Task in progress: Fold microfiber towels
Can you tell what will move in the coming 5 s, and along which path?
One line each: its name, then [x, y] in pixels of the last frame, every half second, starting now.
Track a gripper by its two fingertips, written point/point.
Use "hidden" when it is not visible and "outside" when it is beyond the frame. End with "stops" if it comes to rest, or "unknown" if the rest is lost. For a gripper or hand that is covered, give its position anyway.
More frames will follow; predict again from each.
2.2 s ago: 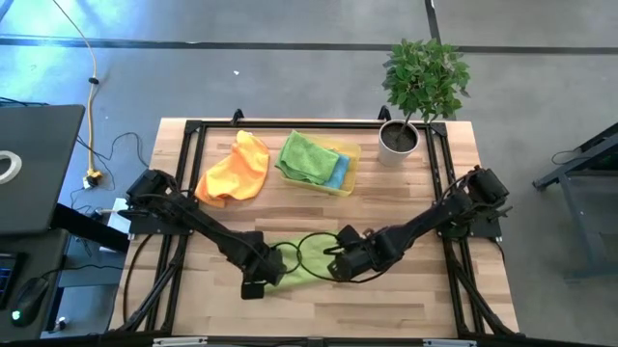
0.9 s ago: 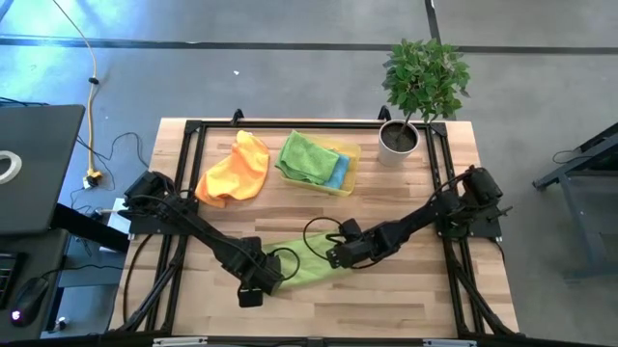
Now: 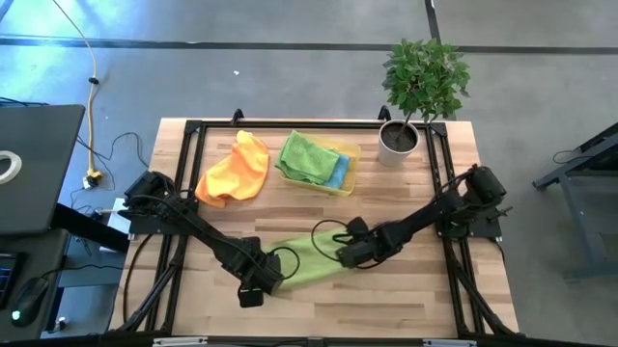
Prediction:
light green towel: [311, 259] [351, 250] [354, 249] [339, 250] [328, 251] [318, 252] [308, 252] [300, 253] [286, 260] [293, 252] [325, 226]
robot's left gripper: [254, 273]/[254, 281] [253, 274]/[254, 281] [251, 276]/[252, 283] [253, 271]/[252, 278] [259, 255]/[259, 262] [257, 246]/[257, 254] [255, 236]/[255, 243] [256, 235]/[256, 242] [258, 228]/[258, 236] stops
robot's right gripper: [351, 243]/[351, 243] [394, 234]/[394, 234] [376, 248]/[377, 248] [356, 245]/[356, 245] [334, 250]/[334, 250] [326, 243]/[326, 243] [312, 247]/[312, 247] [301, 252]/[301, 252] [293, 254]/[294, 254] [319, 229]/[319, 229] [348, 212]/[348, 212]

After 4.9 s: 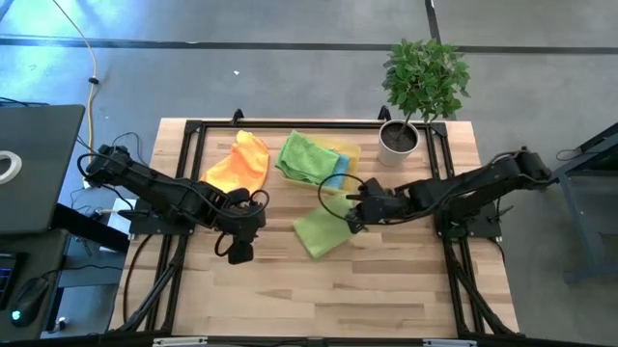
light green towel: [326, 226] [318, 229] [309, 233] [303, 236] stops
robot's left gripper: [256, 229]/[256, 236] [256, 229]/[256, 236] [256, 227]/[257, 235] [257, 226]/[258, 233] [258, 226]/[259, 233] [259, 223]/[262, 230] [263, 221]/[269, 229] [266, 229]/[275, 236] [278, 237]/[286, 244] [282, 242]/[292, 246] [286, 259]/[296, 258]
robot's right gripper: [351, 211]/[351, 211] [330, 228]/[330, 228] [314, 230]/[314, 230] [299, 239]/[300, 238] [296, 247]/[300, 243] [339, 219]/[342, 212] [376, 205]/[380, 198] [376, 212]/[378, 207] [375, 214]/[377, 209] [376, 218]/[378, 213] [377, 218]/[378, 213]

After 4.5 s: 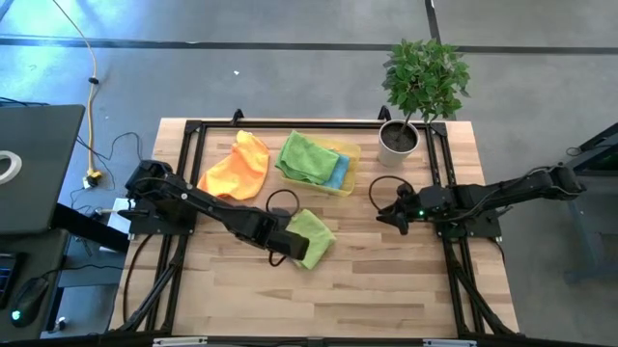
light green towel: [303, 239] [303, 239] [303, 239] [304, 239] [307, 237] [313, 233] [317, 230] [323, 209] [328, 188] [334, 167] [329, 166]
robot's left gripper: [282, 242]/[292, 246] [286, 259]/[296, 258] [285, 256]/[295, 253] [281, 253]/[294, 250] [286, 245]/[300, 242] [292, 233]/[301, 233] [301, 230]/[301, 230] [328, 207]/[328, 207] [350, 185]/[350, 186] [336, 159]/[336, 159] [311, 154]/[311, 154]

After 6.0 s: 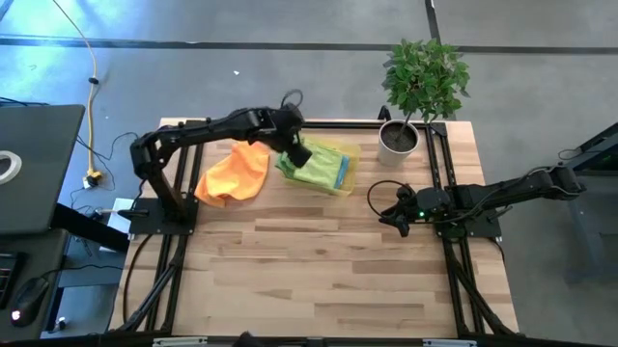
orange towel: [237, 173] [237, 173] [237, 175] [242, 187] [249, 204] [256, 222] [262, 227] [268, 231] [279, 239] [279, 239] [285, 241]
robot's left gripper: [293, 146]/[301, 153] [236, 173]/[240, 181] [241, 190]/[244, 194] [260, 210]/[262, 213] [284, 244]/[286, 247] [285, 254]/[286, 257] [254, 243]/[255, 247] [274, 252]/[275, 256] [312, 261]/[312, 265] [289, 244]/[290, 247] [299, 249]/[300, 253]
robot's right gripper: [379, 220]/[381, 214] [379, 220]/[381, 214] [379, 220]/[381, 214] [379, 220]/[381, 214] [379, 220]/[381, 214] [379, 220]/[381, 214] [378, 218]/[381, 213] [375, 201]/[378, 199] [372, 203]/[373, 202] [365, 211]/[364, 207] [341, 227]/[341, 217]

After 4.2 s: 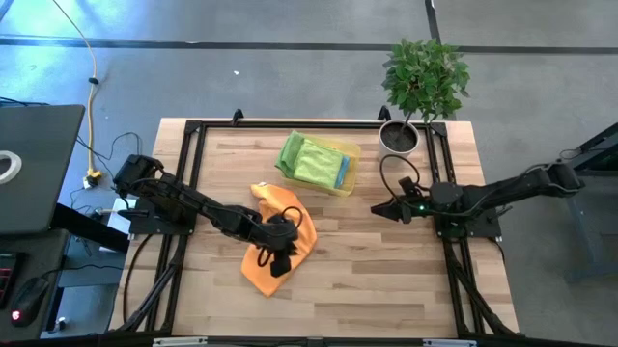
orange towel: [279, 239] [279, 239] [290, 243] [293, 243] [297, 243] [300, 244] [311, 243] [324, 241] [329, 241] stops
robot's left gripper: [297, 252]/[298, 255] [289, 245]/[290, 248] [308, 251]/[309, 254] [322, 254]/[323, 258] [285, 274]/[285, 278] [271, 279]/[272, 283] [271, 283]/[273, 286] [282, 271]/[283, 275] [283, 270]/[283, 274] [281, 274]/[282, 278] [274, 287]/[275, 291]
robot's right gripper: [371, 211]/[371, 209] [358, 215]/[359, 210] [334, 231]/[335, 221] [332, 234]/[334, 224] [324, 248]/[326, 238] [327, 248]/[329, 238] [349, 246]/[351, 236] [350, 255]/[352, 245] [340, 291]/[339, 280] [337, 301]/[337, 292] [337, 294]/[337, 286]

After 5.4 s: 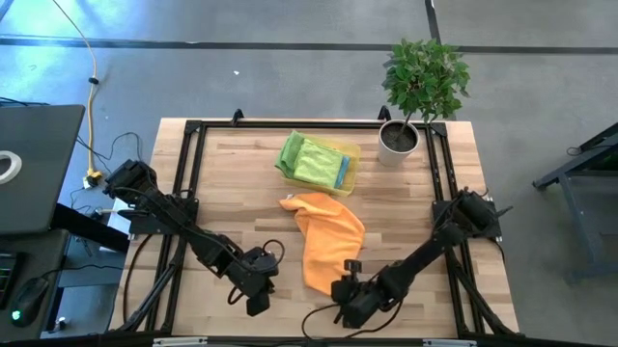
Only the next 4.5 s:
orange towel: [329, 241] [329, 241] [329, 241] [329, 240] [326, 237] [321, 233] [317, 231] stops
robot's left gripper: [273, 288]/[274, 293] [273, 288]/[273, 293] [273, 289]/[273, 293] [276, 284]/[276, 288] [288, 277]/[288, 286] [302, 254]/[304, 267] [298, 248]/[300, 260] [283, 242]/[287, 252] [281, 248]/[285, 258] [282, 248]/[287, 257]
robot's right gripper: [333, 298]/[334, 290] [339, 299]/[340, 291] [336, 296]/[337, 288] [336, 288]/[336, 288] [327, 278]/[327, 278] [308, 258]/[308, 258] [311, 255]/[311, 255] [321, 246]/[321, 246] [326, 235]/[326, 235] [321, 217]/[321, 217]

